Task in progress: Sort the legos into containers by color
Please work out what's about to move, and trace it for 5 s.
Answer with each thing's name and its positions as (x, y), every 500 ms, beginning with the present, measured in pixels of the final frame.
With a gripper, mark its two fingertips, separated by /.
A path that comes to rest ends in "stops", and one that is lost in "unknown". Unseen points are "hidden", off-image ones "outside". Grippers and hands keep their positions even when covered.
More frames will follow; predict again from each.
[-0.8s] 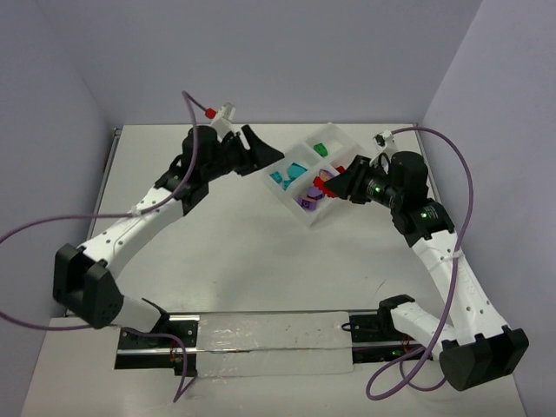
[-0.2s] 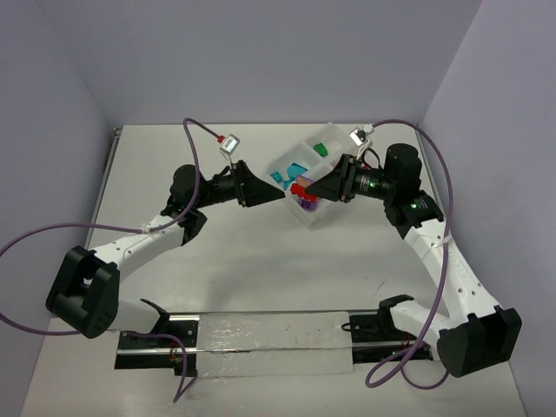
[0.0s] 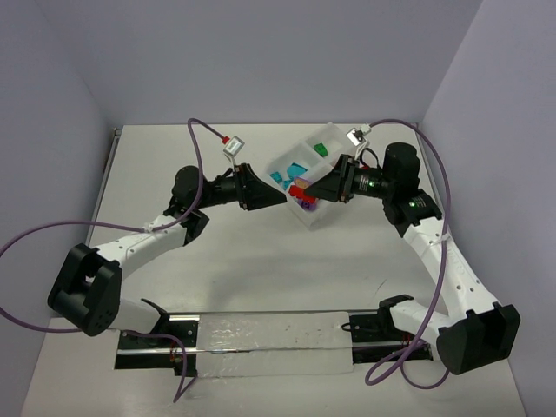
red lego brick: (301, 194) (296, 200) (295, 202) (295, 202) (296, 203) (296, 204) (293, 207) (279, 200) (265, 178) (275, 166) (297, 157)
peach and purple lego piece: (303, 184) (296, 191) (292, 191) (292, 192) (292, 193) (291, 193) (292, 183) (305, 177) (318, 182) (318, 196) (318, 206)
robot's left gripper: (286, 195)/(286, 197) (288, 197)/(289, 199) (288, 197)/(288, 199) (288, 197)/(287, 198) (287, 199)/(287, 200) (288, 200)/(287, 200) (284, 204)/(285, 205) (270, 204)/(274, 204) (253, 172)/(260, 170) (266, 164)/(273, 161) (277, 157)/(283, 154)
robot's right gripper: (305, 190)/(308, 190) (296, 197)/(300, 196) (294, 197)/(297, 197) (293, 196)/(296, 195) (292, 195)/(297, 194) (292, 194)/(296, 193) (290, 185)/(292, 187) (310, 172)/(318, 174) (315, 183)/(324, 186) (312, 181)/(327, 185) (324, 168)/(346, 174)

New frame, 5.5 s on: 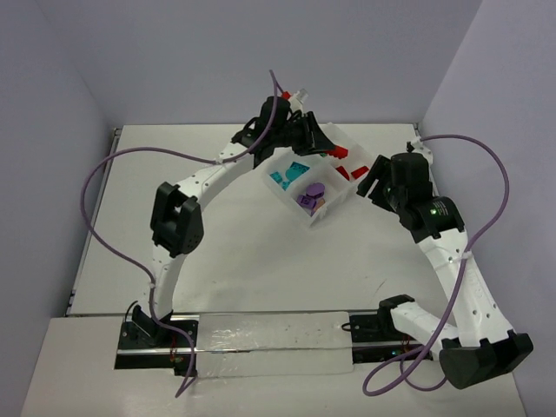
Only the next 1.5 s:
red lego brick: (337, 151) (345, 157) (351, 167) (357, 171)
robot's left gripper: (328, 149)/(334, 147) (338, 157)/(344, 154) (341, 159)/(356, 151) (310, 141)/(330, 136)

